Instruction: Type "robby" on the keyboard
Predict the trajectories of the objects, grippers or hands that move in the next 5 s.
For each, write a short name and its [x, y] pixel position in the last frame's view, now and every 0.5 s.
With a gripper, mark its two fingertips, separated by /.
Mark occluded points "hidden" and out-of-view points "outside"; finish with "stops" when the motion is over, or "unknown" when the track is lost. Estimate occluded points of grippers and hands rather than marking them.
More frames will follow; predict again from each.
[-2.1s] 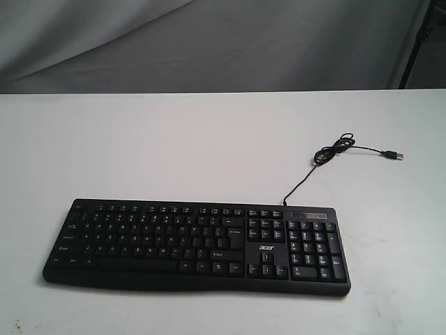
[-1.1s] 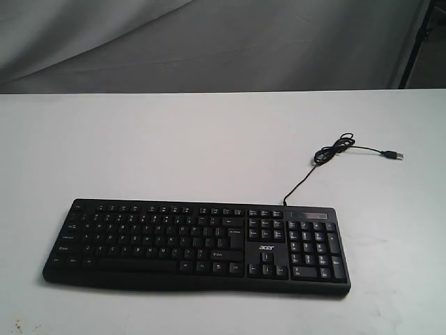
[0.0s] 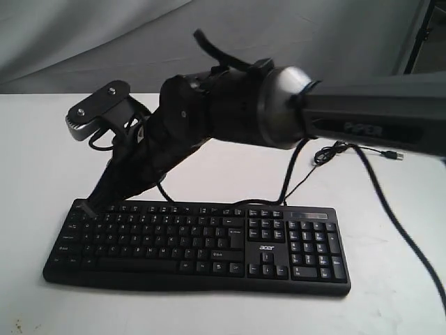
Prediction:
robot's right gripper: [117, 180]/[117, 180] [117, 208]/[117, 208] [114, 217]/[114, 217] [114, 213]/[114, 213] [117, 219]/[117, 219] [115, 204]/[115, 204] [176, 212]/[176, 212] [178, 222]/[178, 222] [178, 220]/[178, 220] [135, 225]/[135, 225] [129, 239]/[129, 239]

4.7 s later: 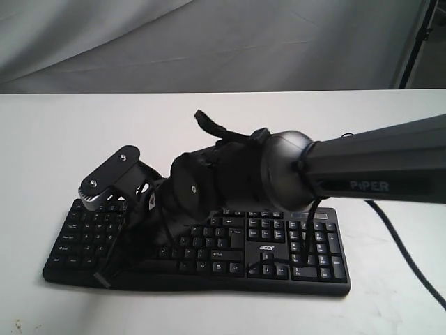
robot's right gripper: [127, 239]/[127, 239] [130, 242]/[130, 242] [134, 247]/[134, 247] [129, 237]/[129, 237] [133, 245]/[133, 245] [135, 219]/[135, 219] [141, 215]/[141, 215] [143, 225]/[143, 225] [176, 179]/[176, 179] [341, 183]/[341, 183] outside

